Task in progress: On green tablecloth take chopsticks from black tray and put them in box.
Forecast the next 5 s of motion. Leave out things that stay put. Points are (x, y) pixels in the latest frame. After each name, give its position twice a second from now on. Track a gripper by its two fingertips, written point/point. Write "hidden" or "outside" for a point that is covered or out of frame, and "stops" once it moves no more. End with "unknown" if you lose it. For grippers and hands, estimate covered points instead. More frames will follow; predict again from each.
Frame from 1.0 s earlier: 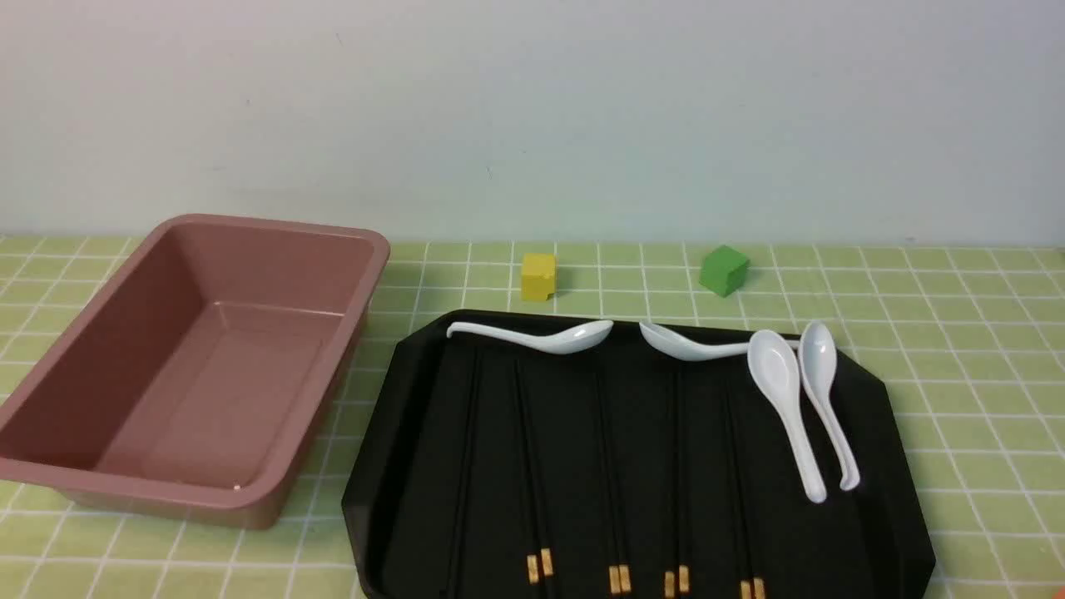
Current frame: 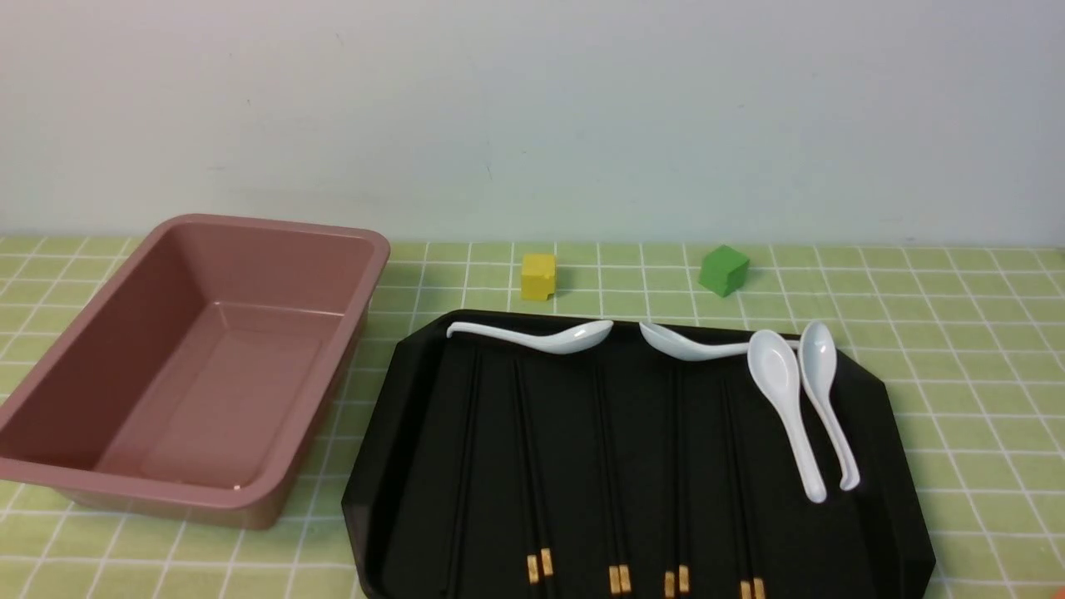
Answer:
plain black chopstick pair: (464, 473) (464, 473) (464, 473) (464, 473) (464, 473) (464, 473) (464, 473) (464, 473) (456, 399) (173, 278) (200, 346)
gold-banded black chopstick: (534, 478) (534, 478) (534, 478) (534, 478) (534, 478) (534, 478) (534, 478) (534, 478) (592, 479) stops
robot's left gripper: outside outside outside (13, 509)/outside outside (418, 541)/(440, 538) (440, 505)/(485, 508) (451, 511)/(482, 513) (450, 448)/(464, 448) (169, 318)/(184, 315) (181, 354)/(205, 350)

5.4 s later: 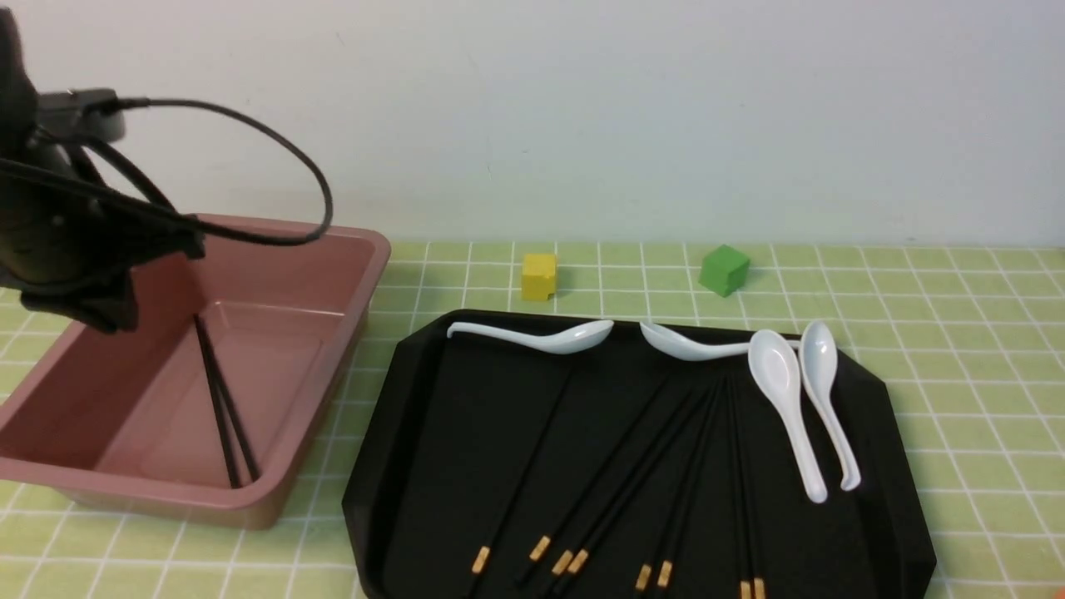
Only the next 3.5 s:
robot's left gripper: (122, 317)/(136, 315) outside outside outside outside stops

